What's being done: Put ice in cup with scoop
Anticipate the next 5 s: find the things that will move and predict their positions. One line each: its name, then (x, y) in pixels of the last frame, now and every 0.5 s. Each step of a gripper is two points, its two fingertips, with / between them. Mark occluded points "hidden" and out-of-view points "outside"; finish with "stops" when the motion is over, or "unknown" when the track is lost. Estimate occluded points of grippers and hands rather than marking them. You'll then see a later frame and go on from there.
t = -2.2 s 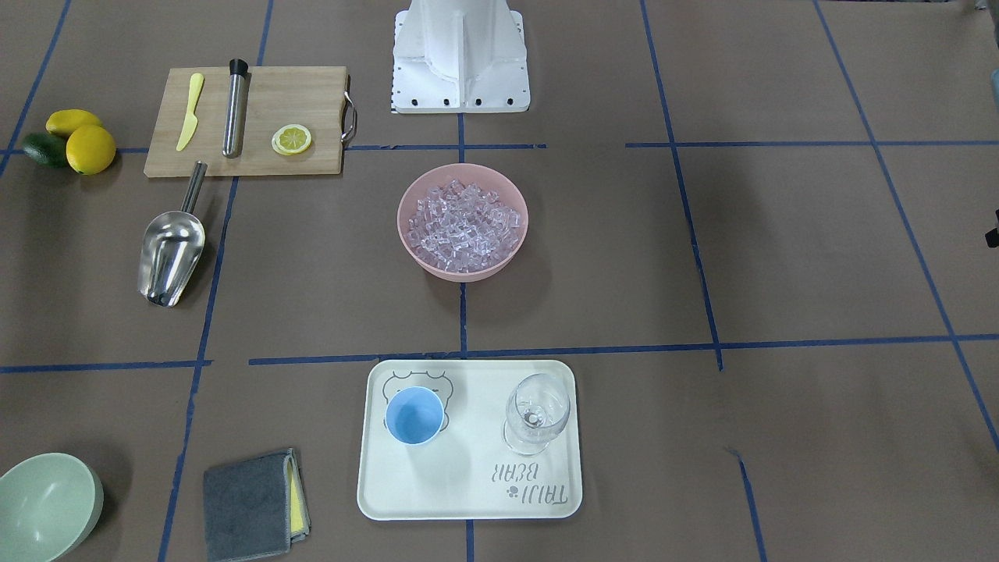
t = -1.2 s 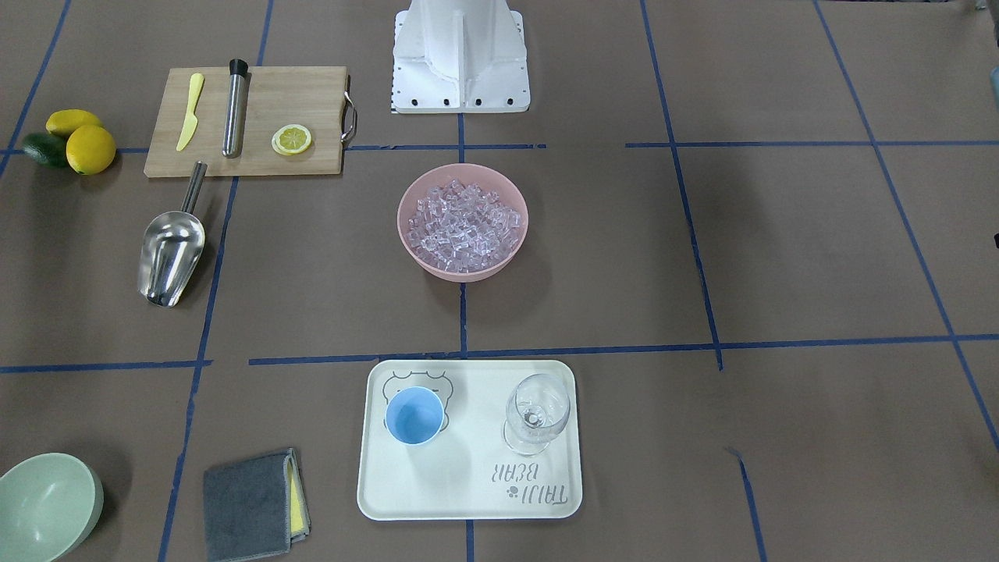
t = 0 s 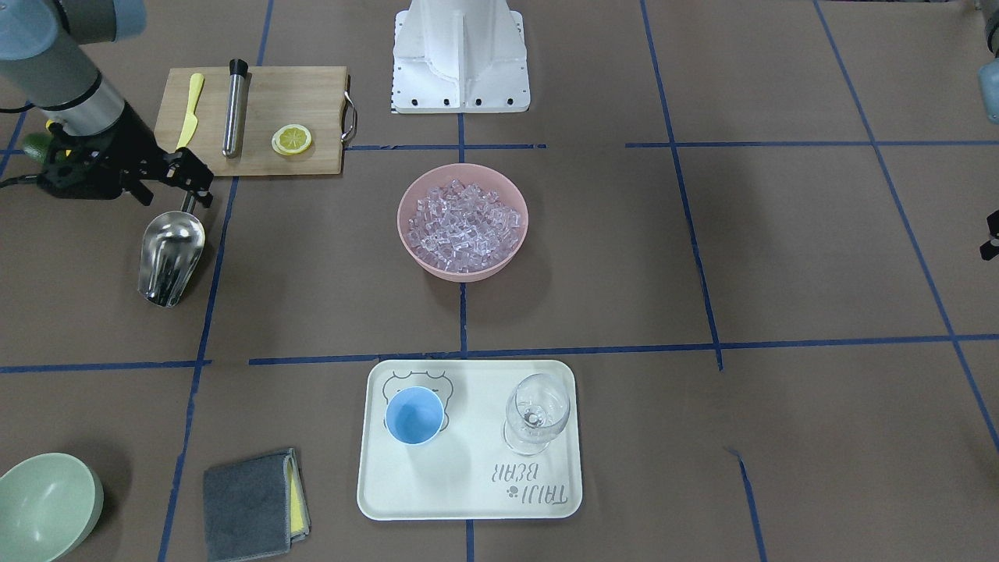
metal ice scoop: (173, 247) (173, 247) (173, 247) (173, 247) (173, 247) (178, 246) (193, 243) (236, 235) (278, 228) (323, 210) (370, 182)
robot's left gripper: outside/(990, 260) outside/(990, 264) outside/(989, 264) outside/(988, 264) outside/(989, 264) outside/(986, 264) outside/(955, 256) (843, 286)/(788, 249) (648, 265)/(612, 219) (569, 245)/(547, 198) (569, 263)/(543, 222)
robot's right gripper: (214, 202)/(159, 199) (242, 178)/(191, 168) (227, 182)/(176, 170) (228, 192)/(180, 182) (221, 199)/(185, 191) (207, 202)/(195, 199) (219, 194)/(206, 193) (253, 194)/(240, 196) (290, 169)/(277, 173) (317, 144)/(304, 150) (349, 122)/(337, 129)

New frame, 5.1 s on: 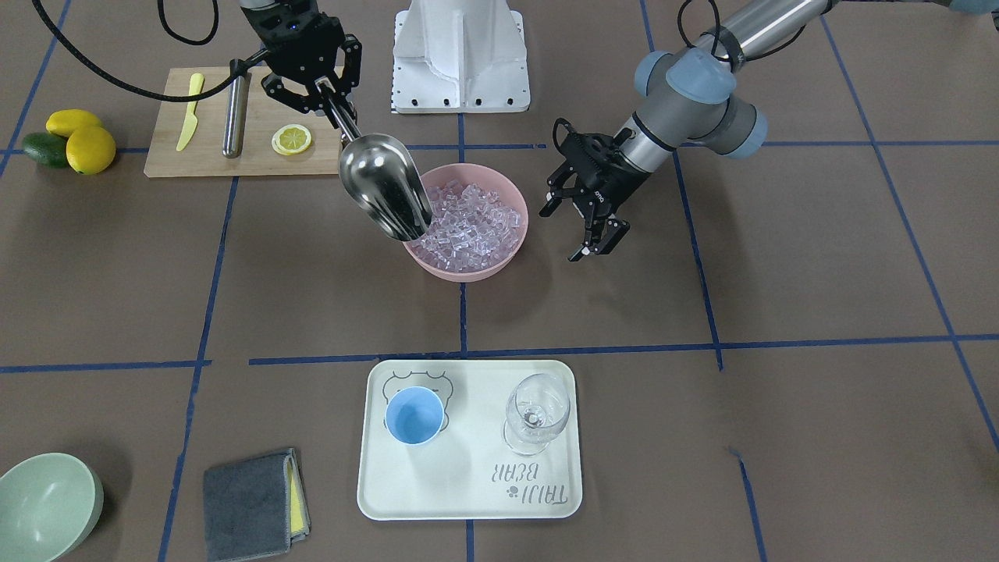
metal ice scoop: (379, 176) (387, 172) (394, 167) (398, 166) (402, 164) (395, 159) (391, 157) (400, 168) (400, 174) stops
robot's left gripper: (572, 267)/(544, 227) (558, 258)/(532, 217) (527, 242)/(511, 200) (523, 247)/(512, 206) (537, 263)/(524, 222) (540, 266)/(526, 225) (539, 263)/(526, 221) (537, 257)/(525, 214) (532, 253)/(520, 209) stops
robot's right gripper: (352, 120)/(339, 127) (358, 115)/(346, 122) (358, 114)/(347, 121) (359, 113)/(348, 120) (362, 113)/(351, 120) (346, 108)/(336, 116) (334, 105)/(324, 113) (343, 114)/(335, 123) (340, 116)/(333, 126) (349, 128)/(342, 137) (353, 131)/(347, 140)

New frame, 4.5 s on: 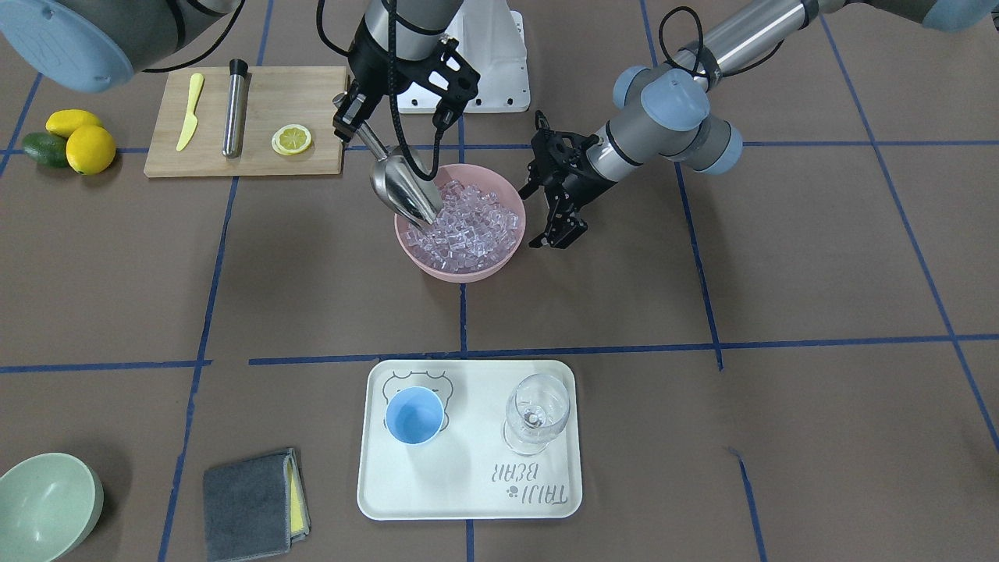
metal ice scoop: (401, 181) (404, 178) (411, 185) (418, 193) (425, 200) (429, 204) stops
robot's right gripper: (349, 128)/(343, 138) (354, 131)/(348, 141) (359, 134)/(354, 144) (367, 149)/(362, 158) (366, 162)/(361, 171) (370, 172)/(365, 182) (368, 180)/(363, 190) (368, 185)/(363, 195) (366, 187)/(361, 197) (368, 191)/(363, 202) (364, 183)/(358, 194)

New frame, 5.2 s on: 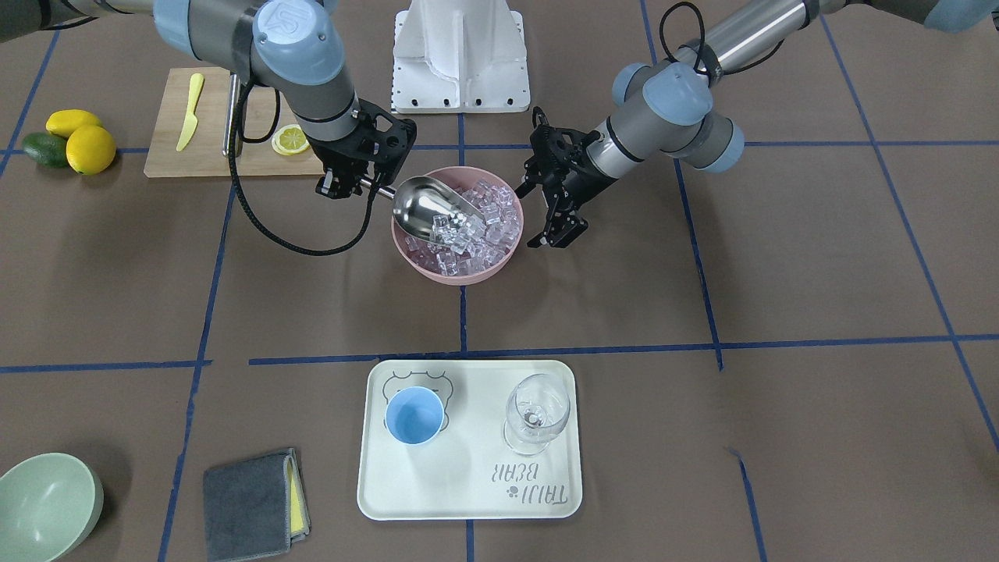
metal ice scoop: (428, 206) (428, 202) (426, 202) (405, 249) (383, 296) (367, 332) (364, 346) (363, 354) (366, 354) (330, 350) (279, 345)
portion of clear ice cubes: (457, 231) (459, 227) (459, 227) (437, 278) (415, 329) (398, 368) (392, 382) (393, 392) (404, 397) (410, 404) (413, 411)
robot's right gripper: (362, 181)/(356, 192) (363, 183)/(357, 193) (365, 176)/(358, 187) (335, 196)/(325, 206) (323, 243)/(311, 253) (318, 277)/(306, 287) (309, 281)/(296, 291) (305, 286)/(293, 296) (307, 287)/(295, 298) (306, 285)/(293, 296) (285, 278)/(272, 289)

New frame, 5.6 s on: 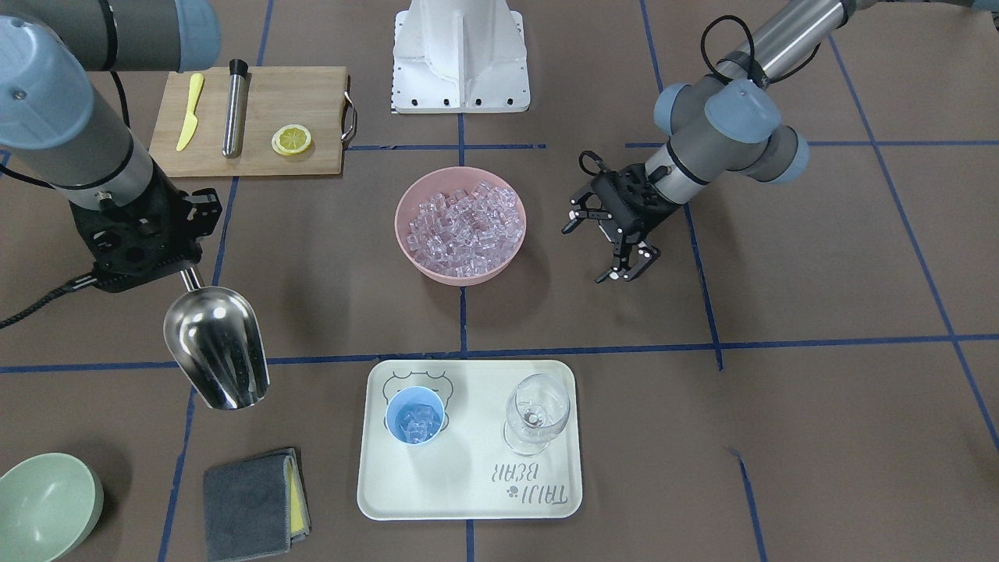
metal ice scoop: (214, 337) (154, 329) (101, 320) (145, 293) (149, 293) stops
robot's left gripper: (596, 284)/(566, 239) (695, 295)/(651, 258) (795, 275)/(742, 247) (849, 257)/(793, 235) (877, 249)/(820, 230) (881, 248)/(822, 228) (889, 248)/(830, 229) (893, 247)/(833, 229) (973, 240)/(907, 228) outside outside
robot's right gripper: (201, 251)/(185, 257) (141, 249)/(125, 252) (135, 241)/(121, 241) (164, 230)/(151, 230) (170, 230)/(157, 231) (172, 230)/(159, 231) (175, 231)/(161, 231) (188, 229)/(146, 230) (175, 234)/(115, 235) (84, 257)/(18, 255) outside

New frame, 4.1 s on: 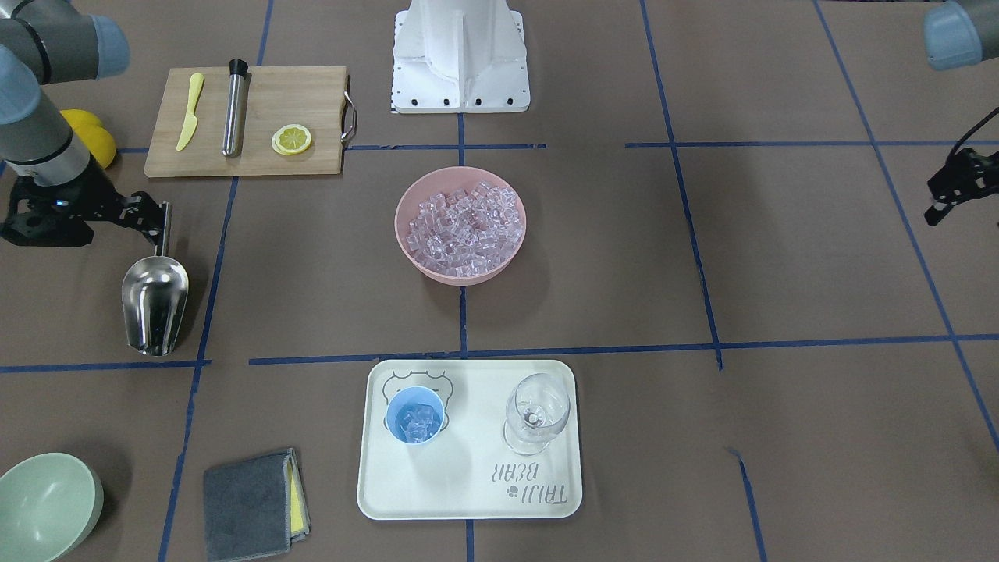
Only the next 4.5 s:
robot's left gripper: outside/(940, 225) outside outside outside outside outside stops
robot's right gripper: (157, 241)/(96, 240) (51, 261)/outside outside outside outside outside outside outside outside outside

